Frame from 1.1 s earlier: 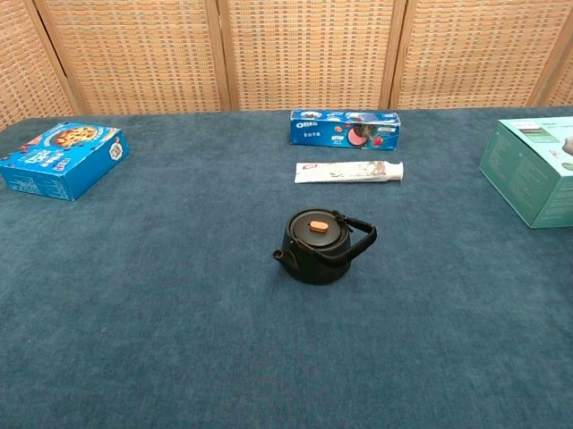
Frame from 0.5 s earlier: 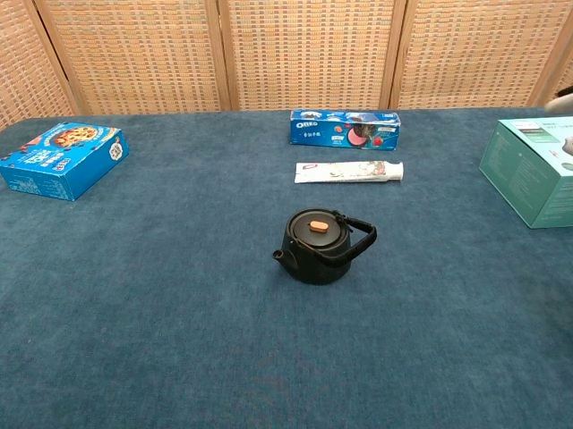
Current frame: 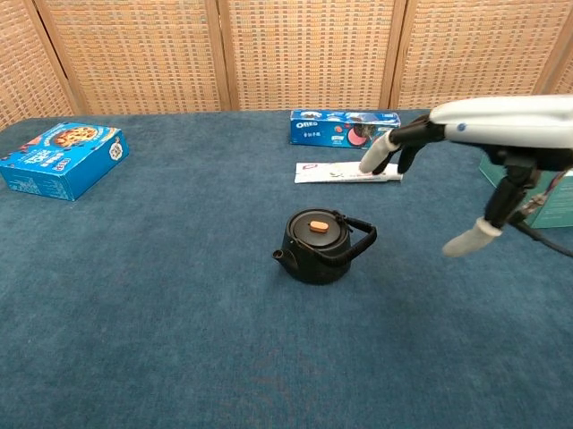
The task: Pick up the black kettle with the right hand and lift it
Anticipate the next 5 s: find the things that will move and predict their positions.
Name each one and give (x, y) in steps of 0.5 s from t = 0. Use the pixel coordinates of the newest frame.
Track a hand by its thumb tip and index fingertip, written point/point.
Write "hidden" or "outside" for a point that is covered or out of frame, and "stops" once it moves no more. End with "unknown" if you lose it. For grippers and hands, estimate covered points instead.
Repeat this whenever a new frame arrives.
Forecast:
black kettle: (321, 247) (321, 247) (321, 247) (321, 247) (319, 245) (316, 243) (314, 247) (314, 251) (342, 218) (362, 203) (365, 199)
five-fingered robot hand: (445, 251)/(363, 170) (381, 279)/(322, 219) (383, 289)/(330, 241) (389, 302)/(340, 262) (389, 311)/(346, 277) (379, 307)/(351, 276) (363, 292)/(363, 254) (324, 258)/(347, 199) (315, 223)/(360, 164) (318, 199)/(367, 142) (323, 187)/(367, 142)

